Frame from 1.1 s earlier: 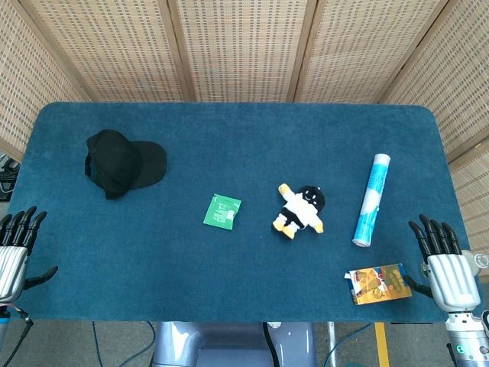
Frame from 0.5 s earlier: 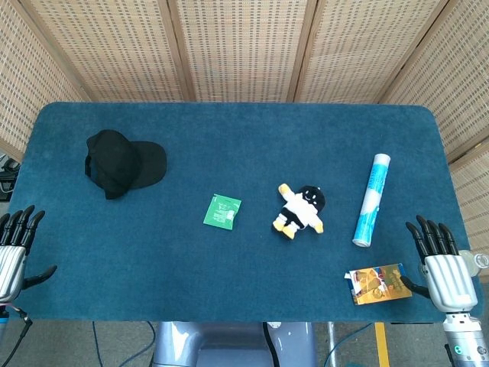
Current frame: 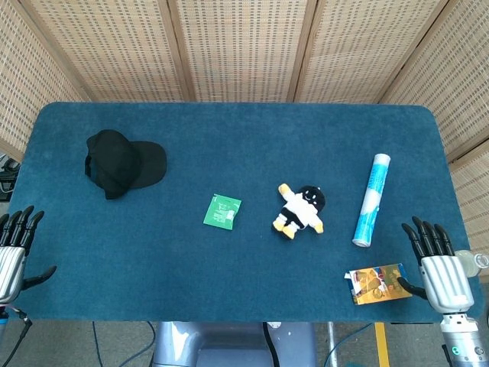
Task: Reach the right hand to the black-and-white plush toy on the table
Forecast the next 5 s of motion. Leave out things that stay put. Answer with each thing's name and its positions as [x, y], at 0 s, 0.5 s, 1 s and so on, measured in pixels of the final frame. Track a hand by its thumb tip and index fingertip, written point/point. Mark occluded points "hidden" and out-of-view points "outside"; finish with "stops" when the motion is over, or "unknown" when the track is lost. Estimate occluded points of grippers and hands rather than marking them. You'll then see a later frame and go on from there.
left robot hand: [56, 267]/[43, 212] [54, 266]/[42, 211] [54, 266]/[40, 211] [54, 266]/[40, 210] [55, 267]/[42, 211] [57, 267]/[45, 212] [58, 268]/[48, 213] [60, 268]/[50, 213] stops
right robot hand: [398, 278]/[403, 224] [390, 272]/[390, 227] [364, 256]/[360, 217] [331, 250]/[328, 214] [315, 245]/[316, 212] [314, 245]/[317, 210] [314, 244]/[319, 209] [316, 240]/[321, 208] [320, 238]/[323, 206] [320, 235]/[323, 206] [320, 233]/[323, 207]

